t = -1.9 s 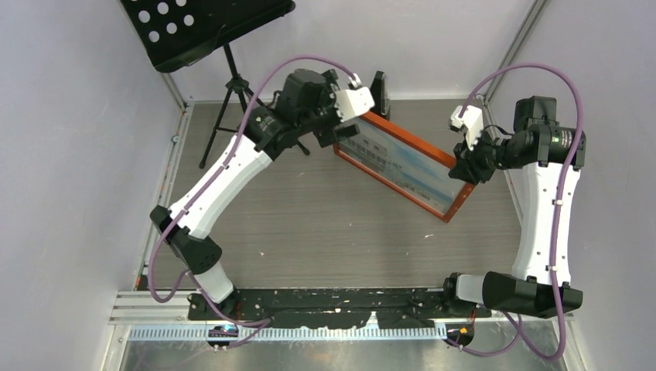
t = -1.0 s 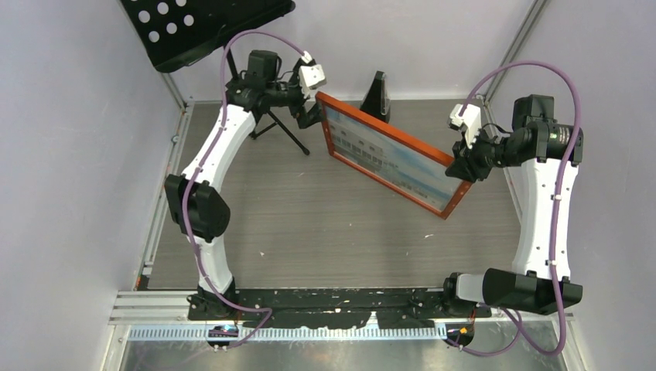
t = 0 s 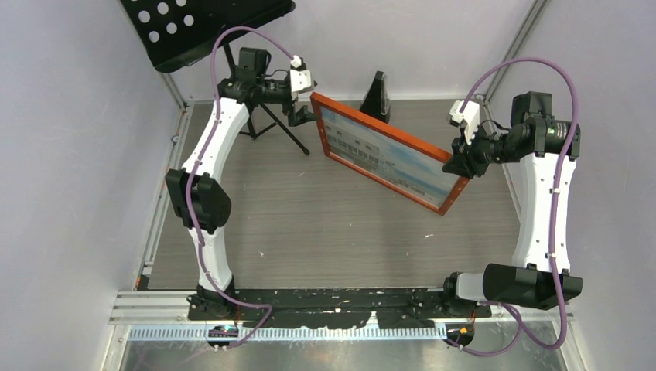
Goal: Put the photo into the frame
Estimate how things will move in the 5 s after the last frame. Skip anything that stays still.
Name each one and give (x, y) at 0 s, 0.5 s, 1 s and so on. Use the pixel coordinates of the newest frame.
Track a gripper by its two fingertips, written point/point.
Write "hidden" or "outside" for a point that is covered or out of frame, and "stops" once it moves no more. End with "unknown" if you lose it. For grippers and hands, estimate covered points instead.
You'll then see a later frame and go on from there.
orange picture frame with photo: (388, 157) (387, 154) (385, 152) (381, 160) (377, 175) (373, 184) (370, 184) (372, 181) (382, 173) stops
robot's left gripper: (317, 86)/(320, 117) (320, 99)/(321, 125) (322, 114)/(322, 122) (315, 123)/(316, 129) (304, 145)/(306, 151) (293, 166)/(295, 172) (291, 170)/(294, 176) (294, 160)/(297, 165) (305, 158)/(308, 162) stops
robot's right gripper: (444, 168)/(447, 161) (442, 165)/(445, 159) (441, 160)/(445, 154) (441, 161)/(444, 155) (440, 174)/(444, 166) (437, 189)/(441, 180) (435, 185)/(440, 175) (435, 167)/(441, 156) (436, 147)/(451, 131) (438, 147)/(459, 130) (439, 141)/(462, 124)

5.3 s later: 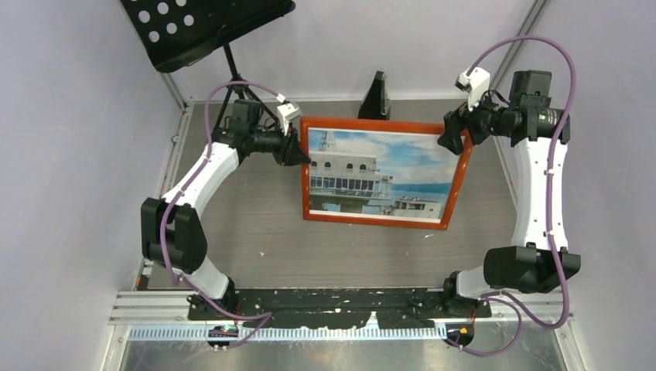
orange picture frame with photo: (384, 172) (382, 173) (381, 174) (379, 176) (378, 178) (378, 180) (378, 185) (378, 190) (378, 195) (376, 202) (372, 207)
robot's left gripper: (308, 157)/(311, 160) (308, 158)/(310, 161) (306, 163)/(309, 166) (305, 165)/(308, 168) (305, 168)/(308, 171) (307, 168)/(310, 171) (307, 176)/(310, 177) (307, 183)/(311, 183) (305, 190)/(310, 189) (302, 197)/(307, 196) (299, 198)/(304, 198)
robot's right gripper: (439, 141)/(461, 121) (426, 145)/(446, 119) (420, 141)/(438, 115) (417, 139)/(436, 114) (419, 139)/(438, 114) (424, 141)/(445, 117) (421, 144)/(445, 124) (418, 154)/(441, 137) (422, 177)/(447, 164) (433, 188)/(454, 183) (430, 199)/(446, 196)

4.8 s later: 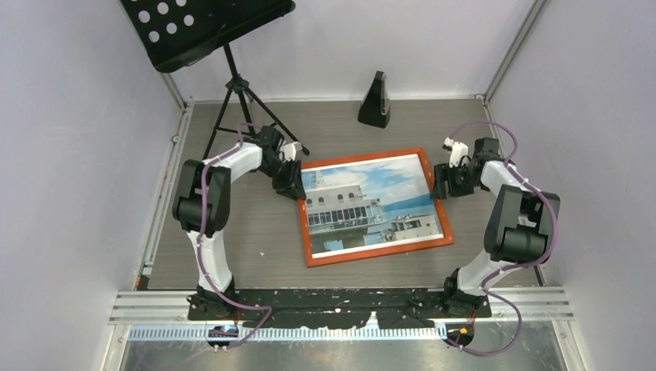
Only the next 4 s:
robot's left gripper: (300, 198)/(305, 197) (295, 198)/(303, 197) (281, 189)/(302, 192) (269, 178)/(293, 185) (257, 174)/(283, 184) (235, 172)/(264, 181) (218, 172)/(251, 180) (217, 175)/(250, 182) (215, 176)/(248, 184)
robot's right gripper: (432, 197)/(448, 194) (428, 200)/(443, 198) (428, 206)/(442, 203) (427, 218)/(439, 213) (424, 224)/(436, 216) (435, 196)/(460, 184) (443, 192)/(474, 185) (452, 191)/(485, 186) (457, 191)/(491, 186)

